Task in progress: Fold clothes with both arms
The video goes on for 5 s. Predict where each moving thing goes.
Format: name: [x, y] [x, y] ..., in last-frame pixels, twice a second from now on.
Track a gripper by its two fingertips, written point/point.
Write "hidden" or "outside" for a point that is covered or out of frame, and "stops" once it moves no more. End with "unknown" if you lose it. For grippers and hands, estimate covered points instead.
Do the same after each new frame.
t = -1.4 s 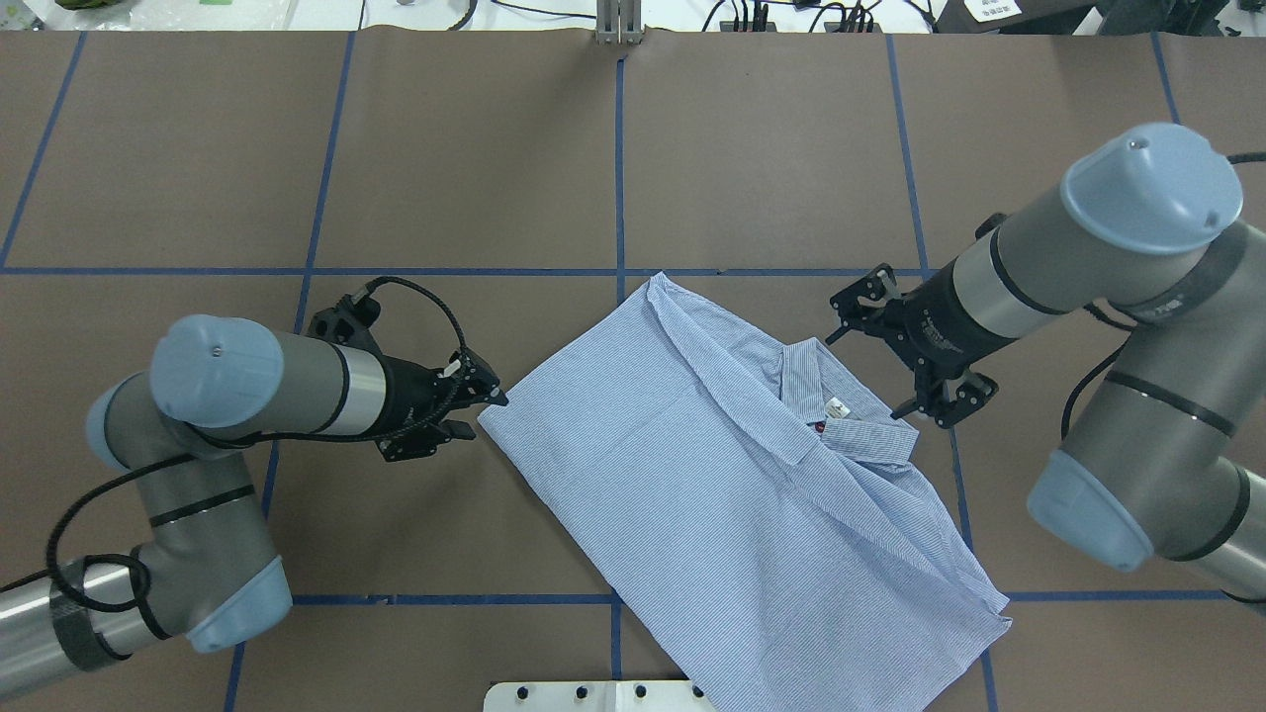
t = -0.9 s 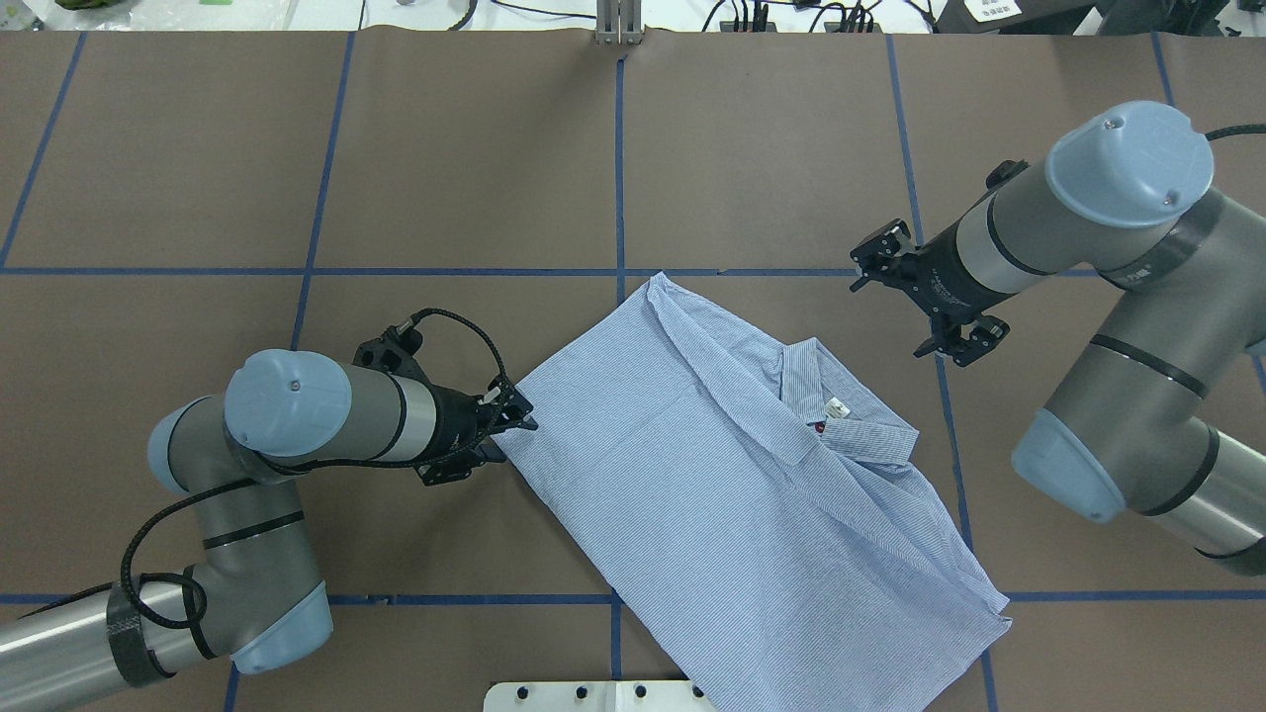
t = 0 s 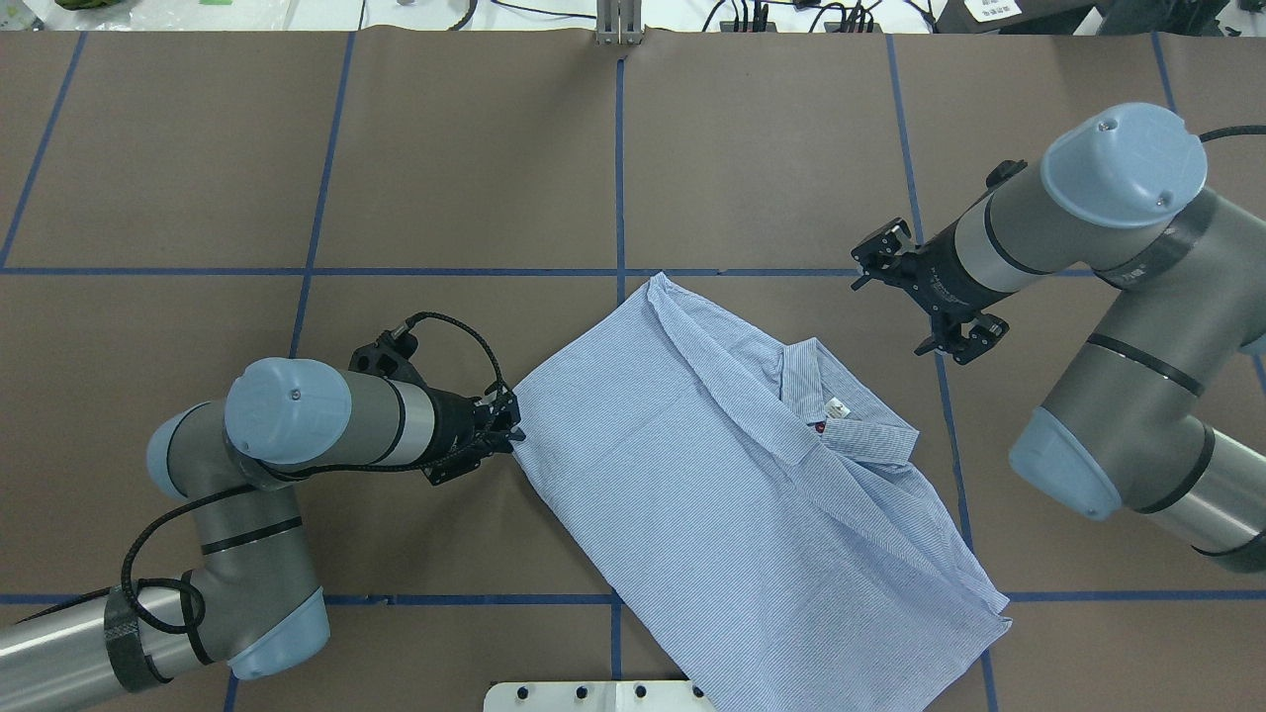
light blue striped shirt: [750, 496] [701, 456] [652, 415] [620, 388] [613, 378] stops
robot's left gripper: [510, 444]/[520, 433] [507, 414]/[507, 413] [476, 279]/[477, 278] [481, 173]/[482, 172] [451, 187]/[477, 169] [400, 212]/[426, 193] [384, 216]/[409, 197] [381, 216]/[406, 197] [382, 209]/[407, 189] [378, 207]/[404, 187] [360, 220]/[385, 199]
robot's right gripper: [859, 287]/[917, 346] [860, 287]/[918, 345] [860, 285]/[918, 344] [829, 280]/[887, 338] [746, 309]/[809, 360] [678, 372]/[750, 403] [674, 435]/[752, 435] [700, 464]/[775, 454] [801, 466]/[877, 448] [759, 425]/[835, 409] [718, 402]/[790, 386]

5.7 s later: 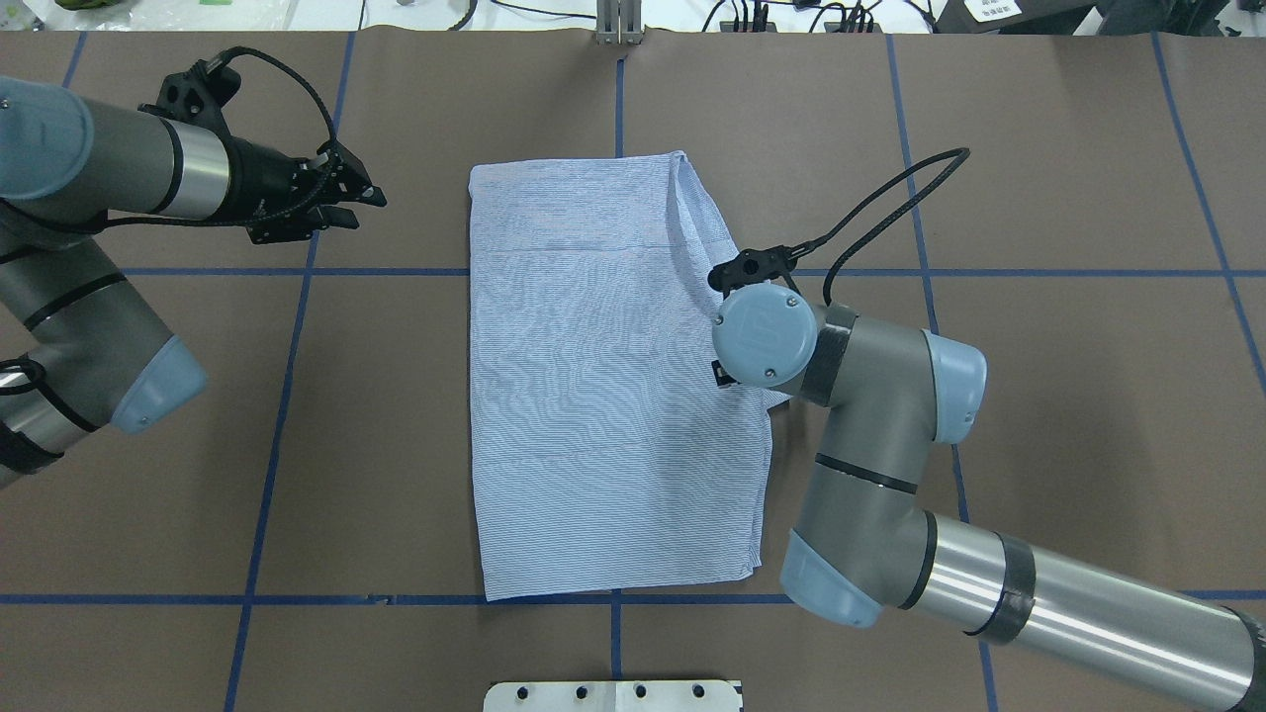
robot's left gripper: [351, 215]/[377, 194] [341, 204]/[366, 183] [339, 204]/[364, 183] [337, 206]/[363, 184] [337, 206]/[362, 184] [338, 205]/[363, 183] [338, 205]/[363, 183] [338, 213]/[363, 190] [406, 359]/[428, 332] [434, 523]/[455, 490] [456, 580]/[477, 545]
robot's right gripper: [792, 357]/[863, 337] [772, 359]/[850, 361] [708, 418]/[772, 466] [717, 485]/[767, 544] [726, 516]/[768, 571] [728, 522]/[768, 573] [744, 543]/[751, 552] stops

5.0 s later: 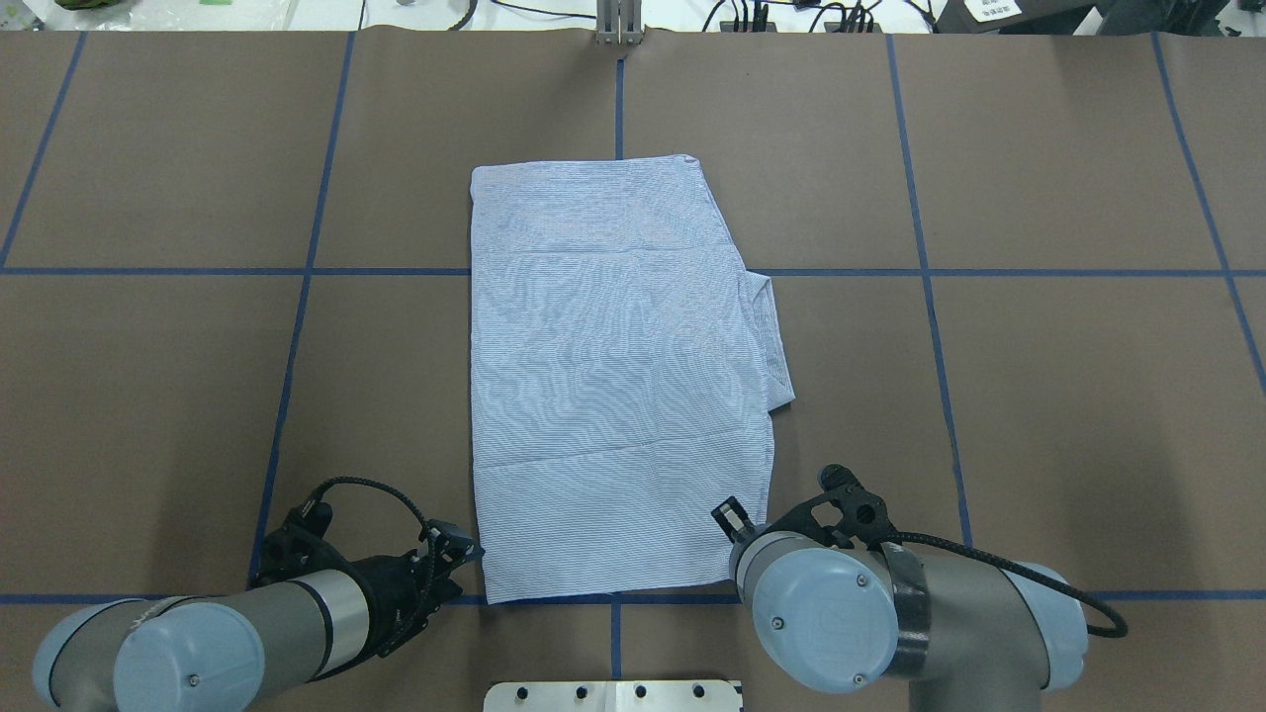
light blue striped shirt: [613, 378] [613, 378] [613, 378] [619, 390] [631, 420] [638, 423] [637, 369] [637, 343] [634, 333] [633, 321] [633, 307]
robot's left gripper: [456, 581]/[477, 545] [476, 591]/[496, 557] [485, 594]/[501, 569] [495, 583]/[495, 583] [505, 603]/[506, 603] [495, 573]/[496, 572] [466, 406]/[466, 405] [483, 318]/[483, 318] [489, 252]/[489, 252] [497, 217]/[497, 216] [498, 212]/[499, 211]
robot's right gripper: [750, 545]/[751, 547] [750, 544]/[751, 546] [749, 542]/[750, 544] [750, 543]/[751, 544] [762, 578]/[763, 580] [787, 553]/[789, 555] [796, 403]/[797, 405] [772, 305]/[773, 307] [751, 240]/[752, 242] [736, 209]/[737, 210] [732, 203]/[736, 208]

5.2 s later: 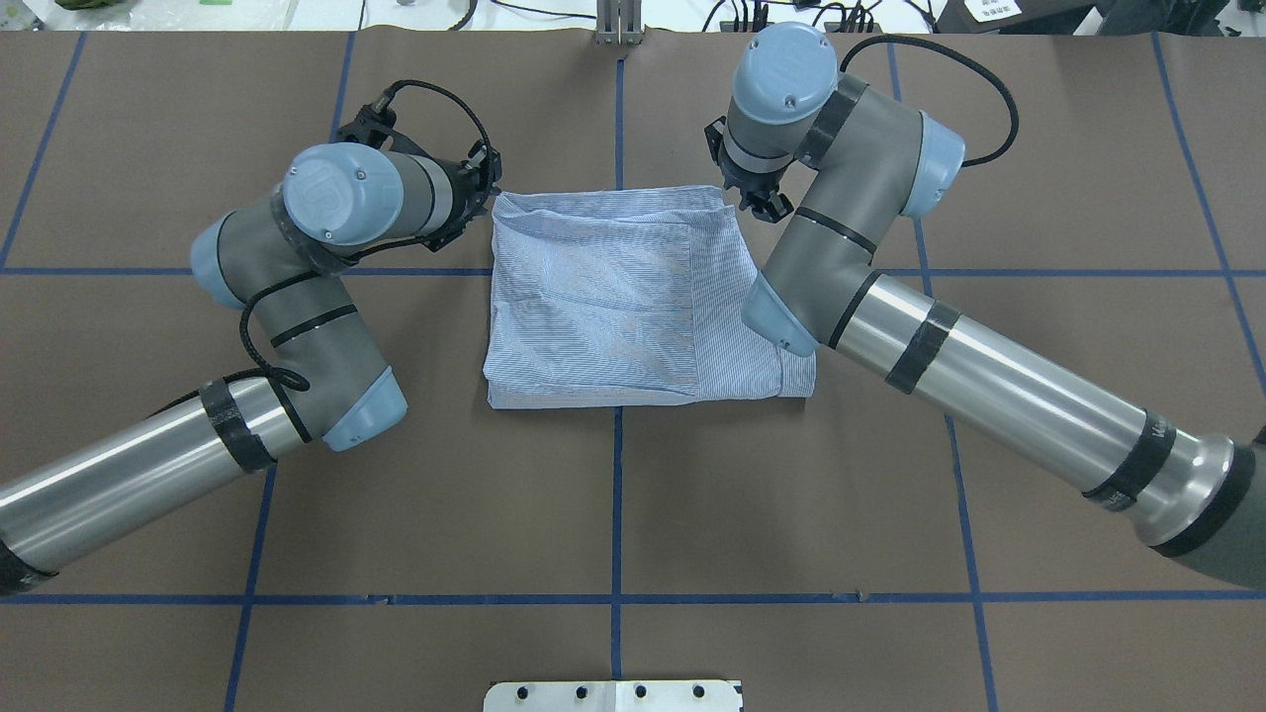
robot's left gripper: [485, 202]/[490, 195] [435, 171]/[460, 147] [320, 186]/[353, 178] [99, 190]/[132, 200] outside outside outside outside outside outside outside
robot's right gripper: [734, 187]/[746, 203] [763, 126]/[809, 174] [899, 130]/[964, 160] [1120, 141]/[1193, 150] outside outside outside outside outside stops

